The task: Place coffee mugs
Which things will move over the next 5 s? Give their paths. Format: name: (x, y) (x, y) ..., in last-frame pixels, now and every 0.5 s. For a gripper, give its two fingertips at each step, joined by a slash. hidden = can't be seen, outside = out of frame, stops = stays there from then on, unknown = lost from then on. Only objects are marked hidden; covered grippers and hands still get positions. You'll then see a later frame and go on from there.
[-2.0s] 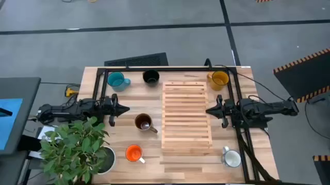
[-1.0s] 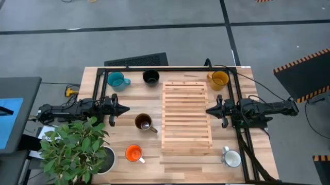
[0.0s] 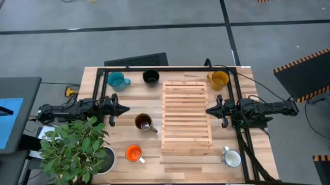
olive-brown mug: (144, 122) (144, 122) (144, 122) (144, 122) (144, 122) (145, 124) (141, 112) (153, 99) (169, 87) stops
robot's left gripper: (130, 109)/(130, 109) (129, 105)/(129, 105) (128, 91)/(129, 91) (135, 106)/(139, 109) (138, 113)/(143, 117) (139, 118)/(142, 120) (137, 106)/(137, 106) (154, 81)/(154, 81) (166, 78)/(166, 78) stops

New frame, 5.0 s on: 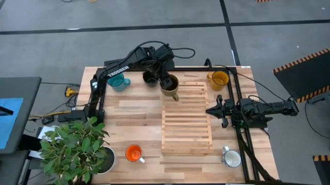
robot's left gripper: (167, 77)/(168, 78) (168, 75)/(170, 79) (171, 75)/(173, 81) (169, 64)/(172, 70) (161, 65)/(162, 72) (142, 68)/(142, 75) (140, 63)/(141, 69) stops
robot's right gripper: (206, 112)/(206, 111) (206, 112)/(206, 111) (206, 112)/(206, 111) (206, 112)/(206, 111) (206, 112)/(206, 111) (206, 112)/(206, 111) (223, 82)/(223, 82) (224, 72)/(225, 72) (226, 79)/(232, 81) (223, 80)/(230, 83) (223, 83)/(229, 86)

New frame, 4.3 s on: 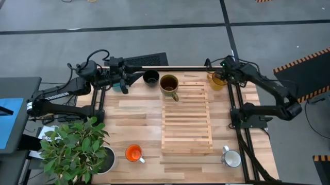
yellow mug: (219, 80) (220, 79) (222, 78) (223, 77) (209, 78) (200, 85) (196, 90) (193, 89) stops
robot's right gripper: (222, 79)/(229, 82) (225, 82)/(231, 84) (224, 82)/(227, 84) (230, 77)/(231, 78) (219, 70)/(220, 70) (205, 84)/(206, 83) (198, 85)/(198, 85) (196, 83)/(196, 82) (195, 85)/(197, 83) (199, 81)/(203, 77) (203, 66)/(207, 63)

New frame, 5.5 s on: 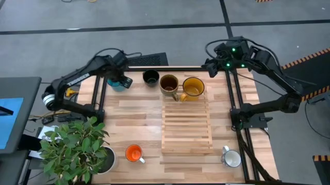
teal mug: (118, 82) (118, 82) (118, 83) (117, 89) (120, 89) (135, 108) (159, 109) (167, 107) stops
robot's left gripper: (120, 80)/(125, 82) (119, 82)/(124, 84) (119, 87)/(123, 90) (123, 92)/(124, 92) (127, 94)/(127, 94) (135, 113)/(135, 113) (161, 120)/(161, 120) (166, 117)/(166, 117) (168, 117)/(168, 118) (172, 114)/(171, 118) (176, 110)/(175, 117)

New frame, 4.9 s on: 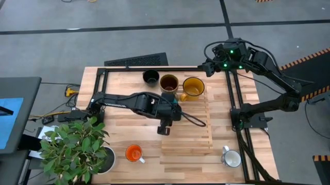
robot's left gripper: (175, 111)/(174, 118) (177, 108)/(177, 115) (177, 108)/(176, 115) (180, 109)/(180, 116) (173, 101)/(174, 108) (156, 98)/(156, 98) (149, 104)/(149, 104) (152, 105)/(152, 105) (158, 108)/(158, 108) (161, 109)/(161, 109) (152, 95)/(152, 95)

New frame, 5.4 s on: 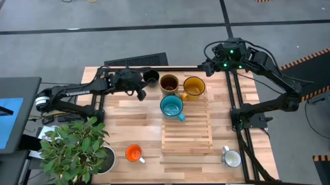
white mug with blue pattern: (231, 158) (231, 158) (231, 158) (231, 158) (231, 158) (231, 158) (231, 160) (217, 138) (199, 110) (202, 110) (205, 109)
robot's left gripper: (149, 84)/(149, 84) (144, 79)/(144, 79) stops
robot's right gripper: (197, 67)/(201, 65) (217, 94)/(221, 91) (229, 134)/(233, 130) (237, 159)/(243, 154) (234, 157)/(240, 152) (237, 157)/(238, 155) (244, 160)/(244, 159) (219, 117)/(220, 117) (206, 108)/(206, 108) (209, 105)/(209, 105) (214, 107)/(215, 106)

